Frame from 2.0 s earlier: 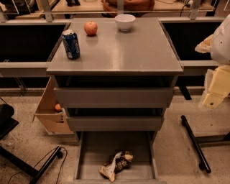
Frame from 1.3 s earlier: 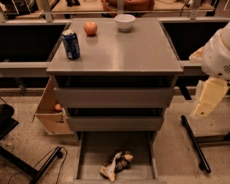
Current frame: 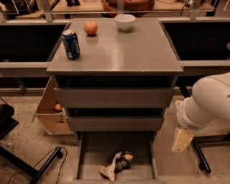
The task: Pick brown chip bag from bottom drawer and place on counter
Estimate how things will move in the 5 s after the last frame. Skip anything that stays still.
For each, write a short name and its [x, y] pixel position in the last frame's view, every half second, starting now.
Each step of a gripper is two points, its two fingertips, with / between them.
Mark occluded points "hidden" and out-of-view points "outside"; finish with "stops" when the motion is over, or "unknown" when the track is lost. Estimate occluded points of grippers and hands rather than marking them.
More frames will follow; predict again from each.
robot gripper with yellow fingers: [176, 102]/[175, 151] [161, 112]/[163, 160] [146, 126]/[150, 172] [142, 128]/[148, 171] [139, 130]/[146, 172] [135, 136]/[144, 175] [130, 139]/[141, 174] [123, 144]/[134, 176] [116, 149]/[127, 179] [115, 153]/[125, 176] [115, 157]/[123, 173]

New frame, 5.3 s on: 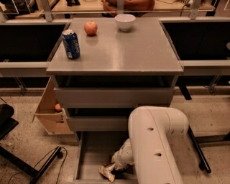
brown chip bag: [116, 167] [117, 166] [118, 164] [121, 161] [124, 158] [129, 149] [134, 137] [137, 134] [142, 128] [148, 119] [157, 103]
robot gripper with yellow fingers: [115, 160]/[121, 170] [115, 161]/[119, 167] [116, 159]/[119, 164] [118, 156]/[121, 161] [120, 154]/[123, 158] [125, 145]/[127, 149] [129, 132]/[131, 137] [130, 127]/[132, 131] [134, 122]/[136, 126] [139, 113]/[141, 118] [146, 97]/[148, 102]

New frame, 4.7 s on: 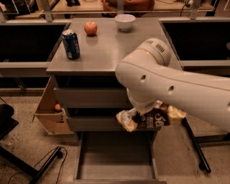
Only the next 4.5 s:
brown chip bag: [150, 116] [158, 95] [161, 69] [160, 48] [153, 36] [148, 39] [142, 41] [142, 43] [142, 48] [142, 48]
robot gripper with yellow fingers: [141, 110]/[143, 115] [147, 88]/[150, 94] [148, 61]/[152, 67] [147, 39]/[151, 45] [142, 28]/[147, 33] [140, 29]/[144, 34] [137, 31]/[142, 36] [136, 31]/[141, 37] [134, 30]/[142, 37] [123, 22]/[153, 41]

